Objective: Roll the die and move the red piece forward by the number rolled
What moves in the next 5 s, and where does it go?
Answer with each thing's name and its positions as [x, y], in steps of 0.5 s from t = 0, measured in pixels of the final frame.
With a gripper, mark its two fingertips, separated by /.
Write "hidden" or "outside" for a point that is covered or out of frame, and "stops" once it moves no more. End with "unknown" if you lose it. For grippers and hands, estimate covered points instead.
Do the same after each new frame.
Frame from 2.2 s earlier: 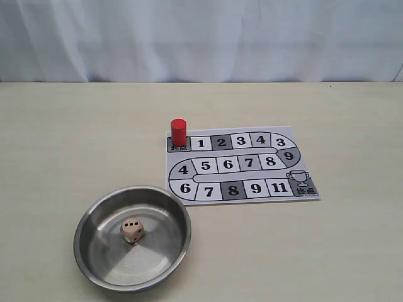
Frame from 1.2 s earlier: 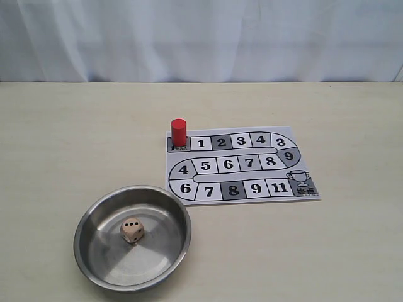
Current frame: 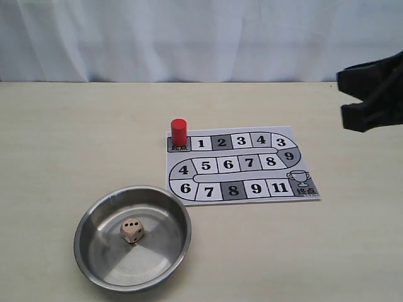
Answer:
wooden die: [132, 230] [132, 230] [132, 230] hidden hidden hidden hidden hidden [319, 177] [329, 176] [231, 193]
robot's right gripper: [345, 77]/[348, 76] [242, 141]/[244, 139] [161, 207]/[182, 178] [117, 220]/[141, 195] [109, 236]/[138, 208] [115, 244]/[140, 219] [117, 234]/[134, 217] [192, 179]/[211, 172] [306, 175]/[325, 172] [317, 173]/[336, 174] [265, 168]/[302, 176]

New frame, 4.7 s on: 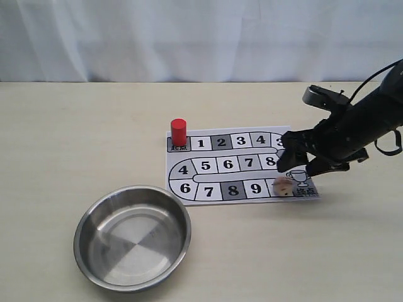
wooden die: [283, 187] [196, 197] [196, 187] stops
red cylinder piece: [179, 133] [179, 133] [179, 133] [179, 133] [179, 133] [179, 133] [179, 133] [179, 133] [179, 133] [179, 132] [177, 122]
robot's right gripper: [279, 167]/[307, 172] [267, 169]/[300, 176] [268, 169]/[299, 176] [268, 165]/[299, 171] [225, 153]/[257, 148] [187, 132]/[219, 123] [170, 118]/[201, 110] [160, 122]/[190, 112] [162, 132]/[191, 122] [169, 129]/[185, 123] [166, 118]/[183, 113]

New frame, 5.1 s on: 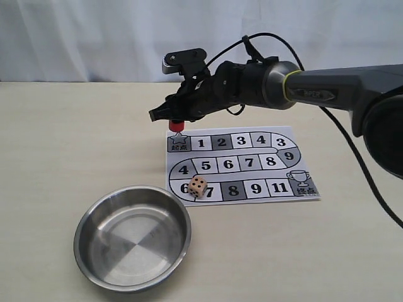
red cylinder piece: [176, 119] [195, 122] [202, 131] [203, 123] [219, 124] [225, 134] [237, 132] [246, 132] [260, 126] [264, 127] [259, 132]
robot's right gripper: [166, 114]/[182, 110] [184, 113]/[201, 109] [194, 128]/[210, 124] [193, 121]/[210, 117] [210, 131]/[226, 128] [215, 117]/[232, 114] [231, 112]/[248, 110] [231, 130]/[247, 127] [253, 115]/[270, 112] [258, 126]/[275, 123] [250, 130]/[266, 127]

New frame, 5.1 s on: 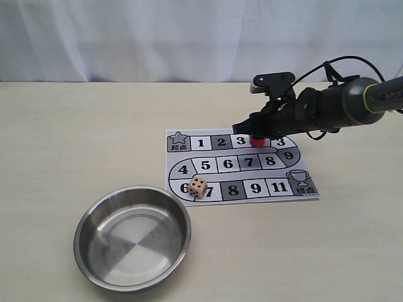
robot's right gripper: [249, 130]/[266, 127] [250, 129]/[266, 126] [250, 128]/[267, 125] [250, 127]/[267, 124] [250, 127]/[267, 124] [246, 127]/[270, 123] [245, 117]/[273, 113] [245, 114]/[272, 110] [265, 142]/[267, 142] [300, 155]/[302, 155] [314, 158]/[317, 158]

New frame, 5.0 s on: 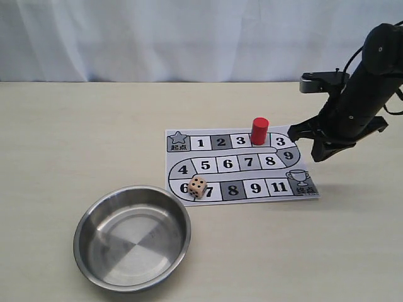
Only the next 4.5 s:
robot's right gripper: [315, 157]/[317, 157] [348, 158]/[350, 158] [374, 153]/[377, 152] outside outside outside outside outside stops

